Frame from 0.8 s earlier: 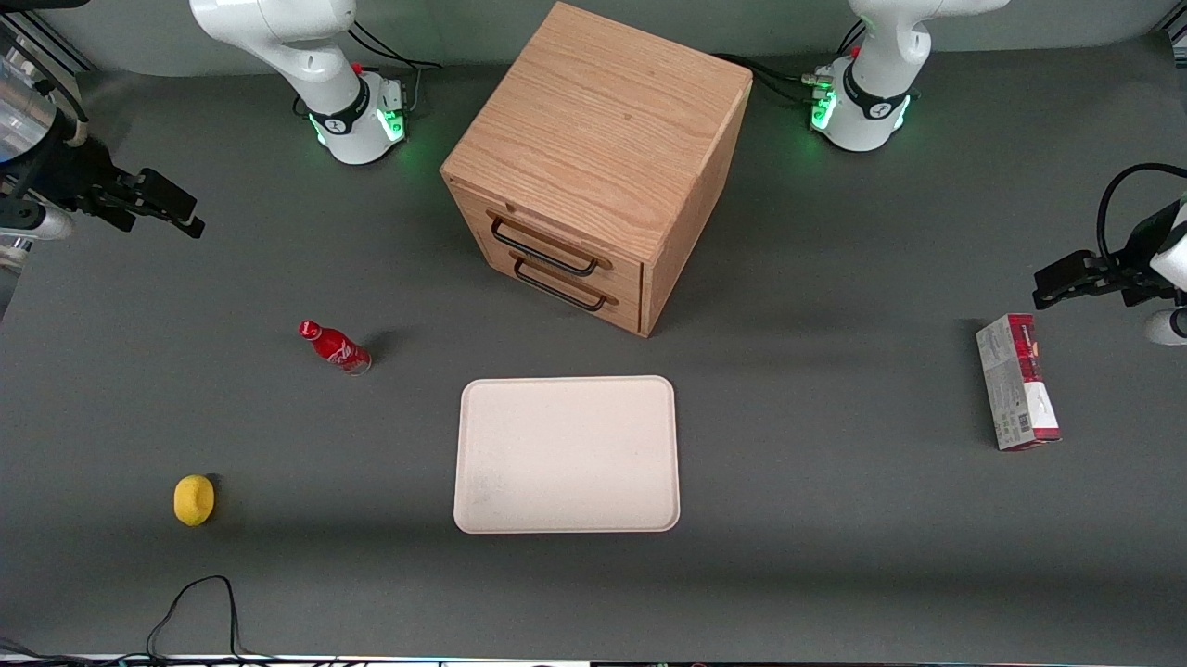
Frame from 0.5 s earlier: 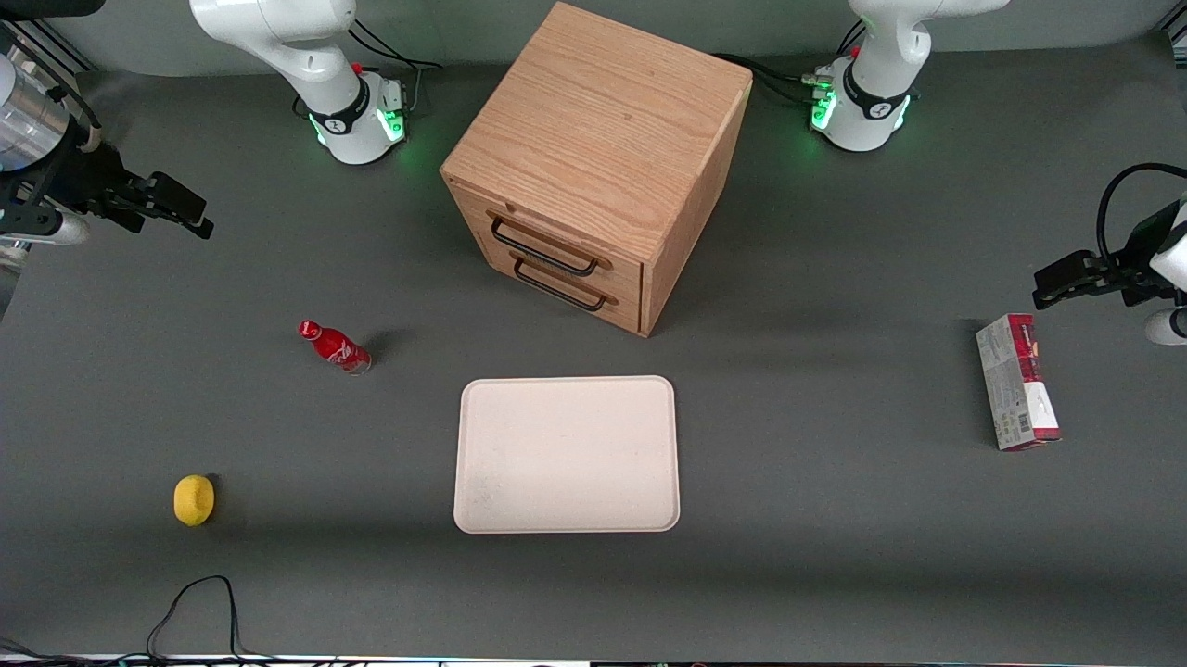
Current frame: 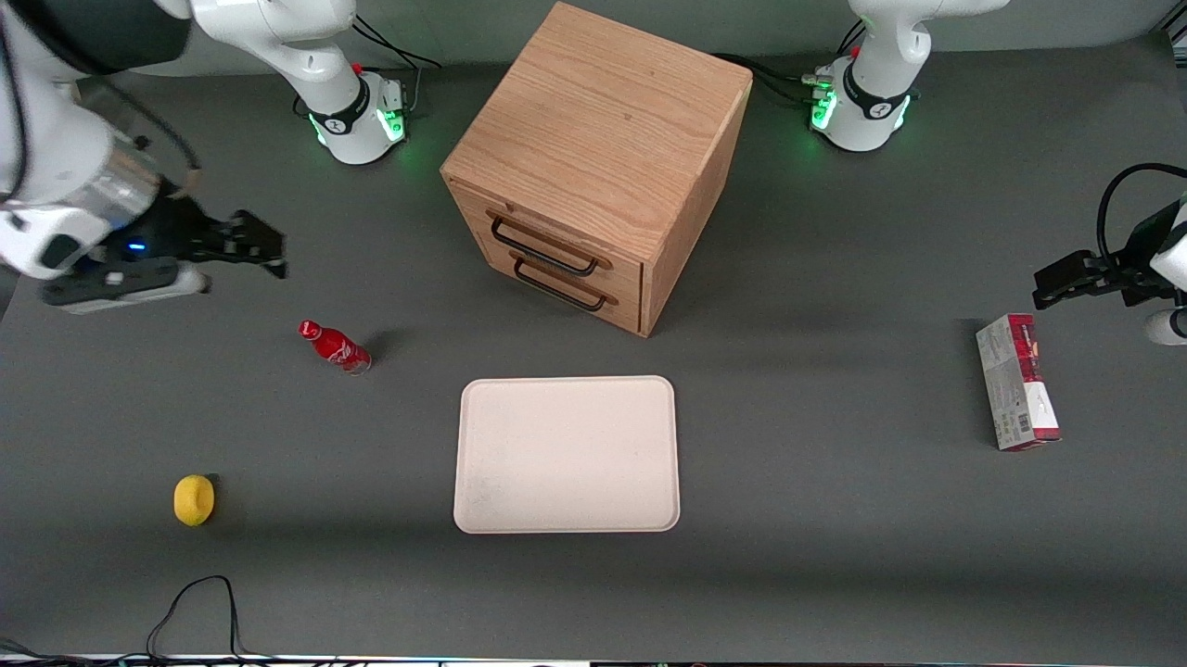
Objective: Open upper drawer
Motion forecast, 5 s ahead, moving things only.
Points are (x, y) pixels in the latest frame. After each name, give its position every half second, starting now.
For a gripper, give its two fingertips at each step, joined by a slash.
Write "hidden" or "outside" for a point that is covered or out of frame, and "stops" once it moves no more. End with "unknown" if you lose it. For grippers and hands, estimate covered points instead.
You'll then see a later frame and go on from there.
upper wooden drawer with black handle: (588, 182) (588, 182) (588, 182) (588, 182) (588, 182) (581, 193) (558, 232) (533, 273) (520, 294) (513, 306) (506, 317)
gripper: (212, 287)/(283, 273) (394, 259)/(455, 215) (476, 259)/(518, 207) (507, 286)/(538, 234) (518, 297)/(548, 246) (513, 316)/(541, 265) (471, 368)/(501, 317) (435, 413)/(470, 363) (389, 445)/(430, 396) (245, 450)/(310, 414) (150, 336)/(214, 339)

